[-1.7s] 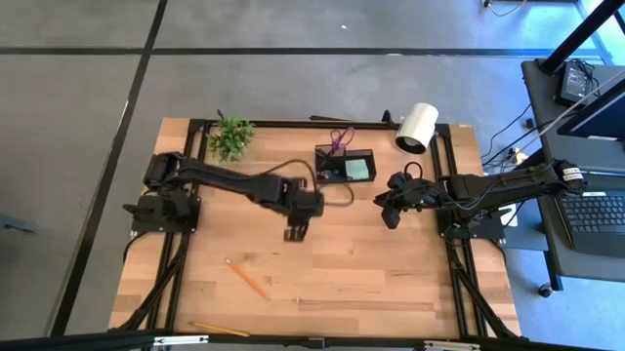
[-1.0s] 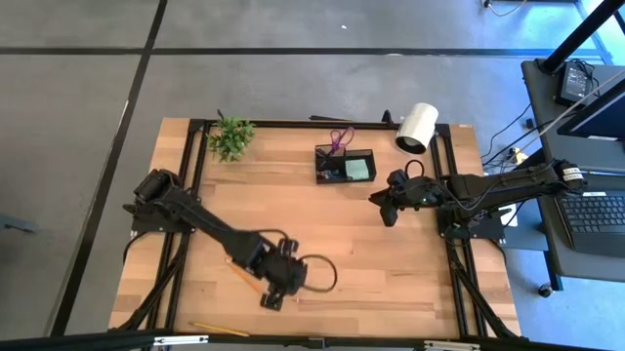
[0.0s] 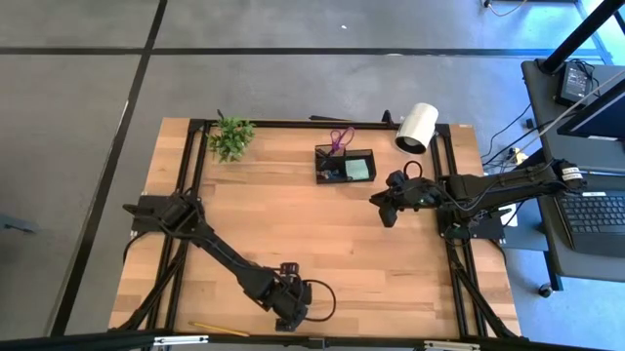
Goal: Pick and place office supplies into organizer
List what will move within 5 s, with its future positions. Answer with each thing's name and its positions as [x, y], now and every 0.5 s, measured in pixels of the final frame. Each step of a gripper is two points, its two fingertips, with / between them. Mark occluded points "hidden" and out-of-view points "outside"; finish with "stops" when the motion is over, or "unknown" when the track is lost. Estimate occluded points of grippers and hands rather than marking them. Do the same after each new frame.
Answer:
robot's left gripper: [301, 294]/[300, 306] [297, 296]/[297, 307] [295, 296]/[294, 303] [294, 297]/[294, 302] [294, 298]/[294, 302] [310, 267]/[310, 270] [325, 202]/[326, 205] [333, 166]/[334, 169] stops

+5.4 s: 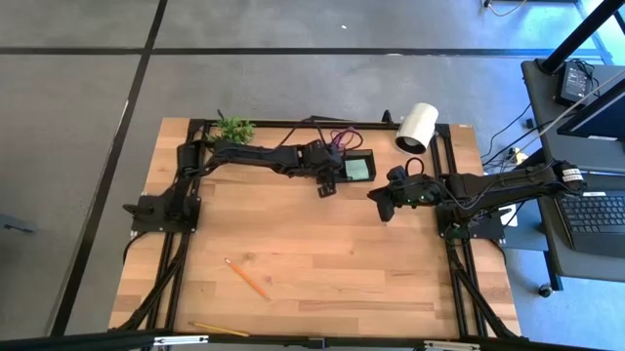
robot's left gripper: [333, 168]/[334, 173] [301, 200]/[297, 210] [282, 249]/[275, 257] [276, 268]/[269, 276] [275, 274]/[268, 282] [272, 275]/[266, 283] [272, 277]/[265, 285] [272, 276]/[268, 281] [272, 275]/[270, 278] [275, 273]/[273, 276] [292, 244]/[290, 248]

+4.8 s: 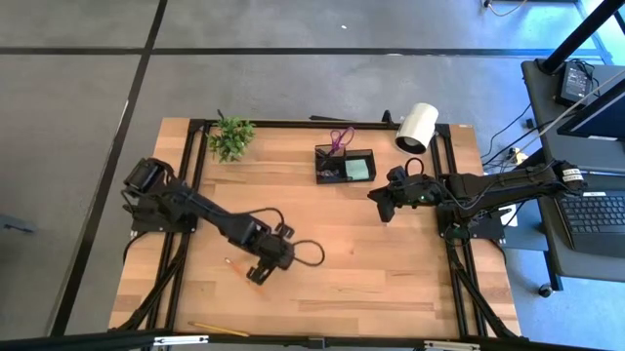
robot's left gripper: [283, 261]/[281, 264] [311, 217]/[310, 221] [324, 172]/[325, 175] [325, 171]/[326, 174] [324, 170]/[325, 175] [322, 177]/[322, 183] [259, 213]/[256, 220] [227, 246]/[222, 253] [229, 254]/[225, 261] [229, 258]/[224, 264] [231, 261]/[226, 267]
robot's right gripper: [367, 196]/[369, 193] [367, 195]/[369, 193] [367, 192]/[369, 189] [367, 182]/[370, 179] stops

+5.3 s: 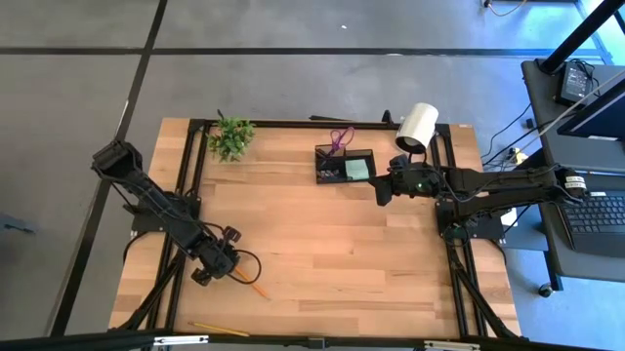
orange pencil: [247, 279] [247, 279] [248, 277] [247, 274] [244, 273] [242, 273] [234, 263] [259, 240] [293, 213] [310, 203] [314, 205]
robot's left gripper: [229, 261]/[225, 266] [228, 262]/[226, 265] [228, 262]/[226, 263] [228, 263]/[227, 263] [224, 260]/[224, 260] [224, 261]/[224, 261] [225, 252]/[225, 252] [253, 226]/[253, 226] [282, 186]/[282, 186] [299, 173]/[299, 173] [303, 179]/[303, 179]
robot's right gripper: [368, 181]/[371, 179] [368, 181]/[371, 179] [368, 181]/[371, 179] [368, 181]/[371, 179] [368, 181]/[371, 179] [368, 181]/[371, 179] [368, 181]/[371, 179] [362, 187]/[364, 187] [357, 181]/[356, 182] [343, 183]/[343, 183] [322, 184]/[322, 180]

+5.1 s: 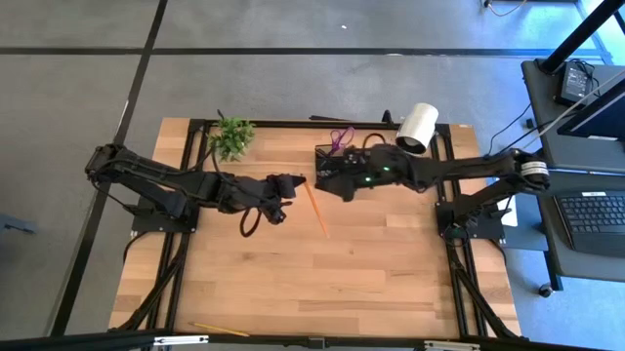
orange pencil: [315, 206] [316, 206] [316, 206] [317, 204] [317, 203] [317, 202] [317, 202] [319, 175] [318, 157] [317, 149] [319, 149]
robot's left gripper: [304, 179]/[304, 179] [305, 177]/[305, 177] [305, 177]/[305, 177] [305, 177]/[305, 177] [305, 177]/[305, 177] [305, 176]/[304, 176] [302, 166]/[298, 168] [277, 151]/[277, 158] [281, 168]/[283, 176] stops
robot's right gripper: [316, 186]/[318, 181] [304, 188]/[307, 182] [304, 188]/[307, 183] [304, 188]/[307, 184] [305, 187]/[306, 185] [305, 186]/[306, 185] [305, 186]/[306, 185] [309, 171]/[309, 170] [312, 123]/[314, 120] [305, 138]/[306, 136] [310, 144]/[311, 142]

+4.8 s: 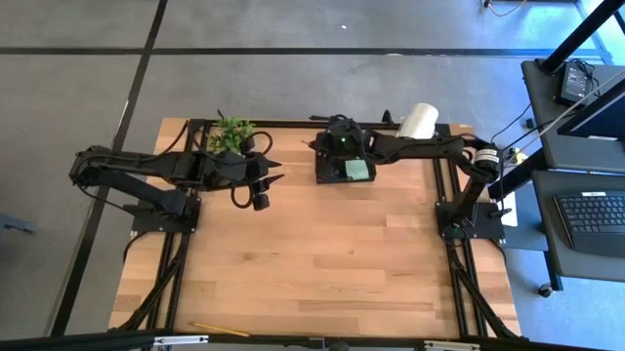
robot's left gripper: [281, 165]/[283, 174] [281, 165]/[283, 174] [281, 166]/[283, 174] [281, 165]/[283, 174] [281, 165]/[283, 174] [277, 169]/[279, 177] [245, 207]/[244, 215] [225, 252]/[221, 260] [199, 285]/[195, 293] [218, 316]/[216, 325] [220, 325]/[217, 334]
robot's right gripper: [309, 145]/[309, 143] [311, 146]/[312, 143] [311, 149]/[311, 146] [312, 152]/[313, 147] [315, 147]/[317, 141] [319, 141]/[322, 135] [338, 147]/[342, 143] [330, 162]/[334, 158] [313, 169]/[317, 165] [321, 184]/[324, 179] [321, 185]/[325, 180]

